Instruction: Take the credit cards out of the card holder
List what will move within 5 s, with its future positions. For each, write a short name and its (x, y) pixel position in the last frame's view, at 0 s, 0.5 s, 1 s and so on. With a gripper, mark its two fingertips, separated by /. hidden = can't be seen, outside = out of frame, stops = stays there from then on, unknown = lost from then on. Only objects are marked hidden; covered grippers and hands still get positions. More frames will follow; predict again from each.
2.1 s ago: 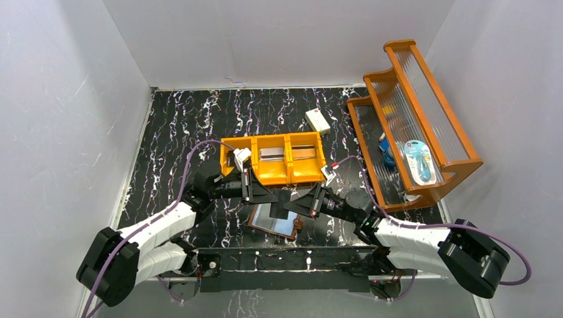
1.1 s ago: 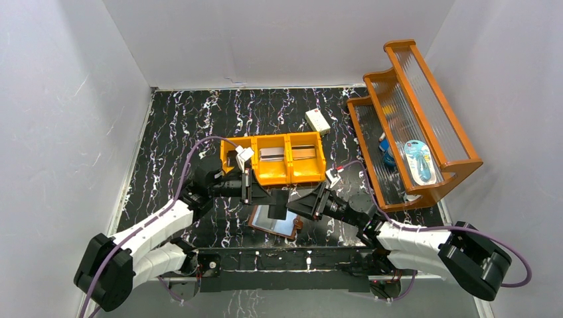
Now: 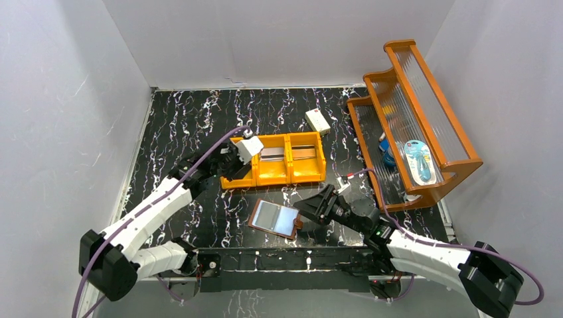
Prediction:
robot's left gripper: (240, 162)/(240, 162) (238, 156)/(238, 156) (239, 155)/(239, 155) (239, 151)/(239, 151) (241, 152)/(241, 152) (239, 152)/(242, 159) (224, 123)/(244, 139) (218, 170)/(241, 172) (214, 182)/(236, 180) (214, 186)/(236, 184) (216, 186)/(238, 185)
robot's right gripper: (295, 203)/(300, 210) (298, 203)/(303, 211) (300, 202)/(305, 210) (301, 200)/(304, 209) (303, 200)/(306, 209) (303, 200)/(306, 210) (295, 199)/(305, 207) (274, 203)/(292, 208) (263, 212)/(283, 215) (257, 211)/(277, 214) (261, 212)/(276, 215)

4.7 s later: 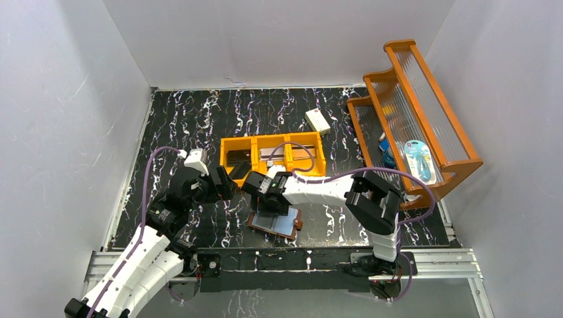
robot's left gripper: (214, 186)/(236, 184) (216, 186)/(238, 185) (243, 200)/(256, 199) (249, 210)/(259, 208) (247, 209)/(259, 207) (246, 210)/(259, 207) (247, 210)/(259, 207) (233, 206)/(248, 200) (221, 204)/(237, 196) stops

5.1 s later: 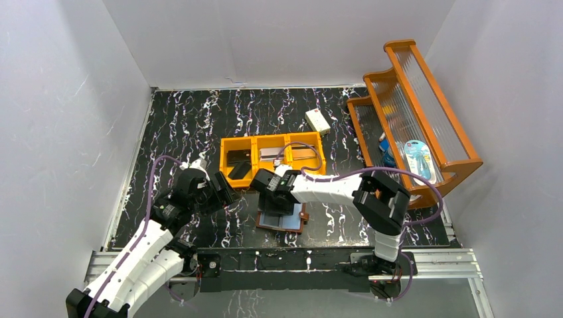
robot's left gripper: (224, 204)/(240, 196) (224, 204)/(241, 197) (240, 201)/(254, 197) (255, 212)/(260, 211) (260, 219)/(268, 218) (268, 222)/(271, 222) (270, 220)/(270, 220) (285, 222)/(292, 224) (272, 212)/(281, 214) (263, 211)/(275, 211) (273, 214)/(284, 215)
robot's right gripper: (264, 211)/(282, 213) (266, 212)/(281, 214) (264, 211)/(275, 216) (264, 211)/(275, 217) (264, 211)/(275, 217) (265, 211)/(276, 217) (267, 202)/(285, 210) (290, 198)/(307, 208) (296, 205)/(307, 212) (286, 211)/(295, 216) (287, 215)/(296, 220)

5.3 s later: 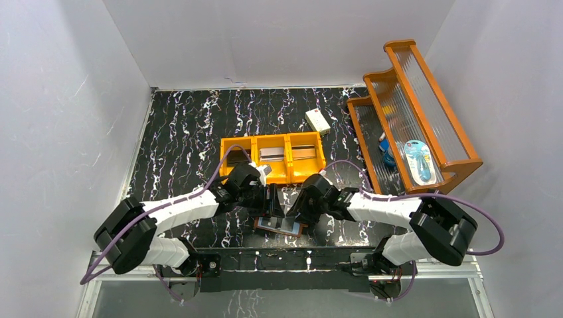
second black credit card: (276, 217) (276, 217) (275, 216) (277, 216) (280, 215) (280, 215) (276, 211) (273, 208) (263, 203) (253, 196) (246, 191)
robot's left gripper: (273, 215)/(284, 215) (277, 221)/(283, 220) (279, 222)/(279, 222) (278, 221)/(278, 221) (276, 219)/(276, 219) (277, 221)/(278, 221) (281, 216)/(284, 216) (284, 214)/(284, 214) (277, 206)/(277, 206) (255, 196)/(255, 196) (249, 194)/(249, 194)
robot's right gripper: (288, 215)/(297, 220) (287, 214)/(295, 221) (287, 214)/(295, 220) (289, 214)/(297, 220) (292, 211)/(301, 216) (285, 215)/(291, 219) (286, 216)/(292, 220) (289, 216)/(295, 221) (287, 212)/(295, 217) (276, 211)/(284, 215) (277, 210)/(286, 214)

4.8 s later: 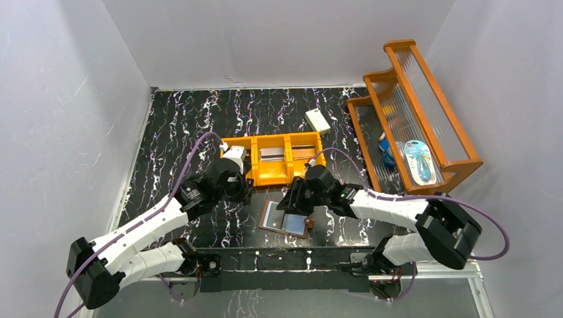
second black credit card: (246, 191) hidden hidden (242, 169) stops
robot's left gripper: (249, 189)/(249, 189) (247, 176)/(247, 176) (235, 165)/(235, 165) (241, 156)/(241, 156) (241, 155)/(241, 155) (242, 151)/(242, 151) (243, 151)/(243, 151) (240, 153)/(241, 155) (238, 151)/(239, 156) (235, 149)/(239, 157) (212, 117)/(237, 132)
robot's right gripper: (277, 207)/(286, 211) (286, 208)/(295, 213) (287, 209)/(295, 214) (288, 213)/(297, 219) (288, 217)/(297, 223) (289, 219)/(298, 225) (288, 220)/(297, 226) (288, 220)/(298, 226) (288, 220)/(298, 226) (288, 220)/(298, 226) (284, 212)/(294, 217)

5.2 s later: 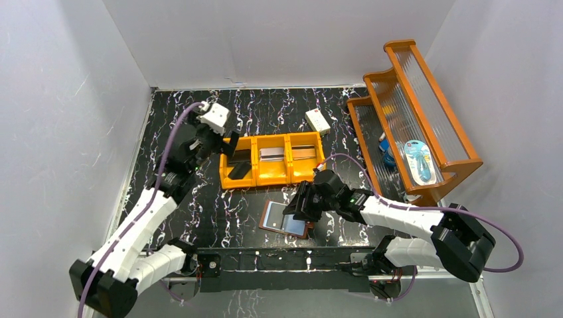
robot's left gripper: (212, 118)/(237, 132) (240, 170)/(256, 174) (260, 200)/(273, 203) (263, 209)/(276, 212) (268, 217)/(278, 219) (272, 224)/(275, 225) stops

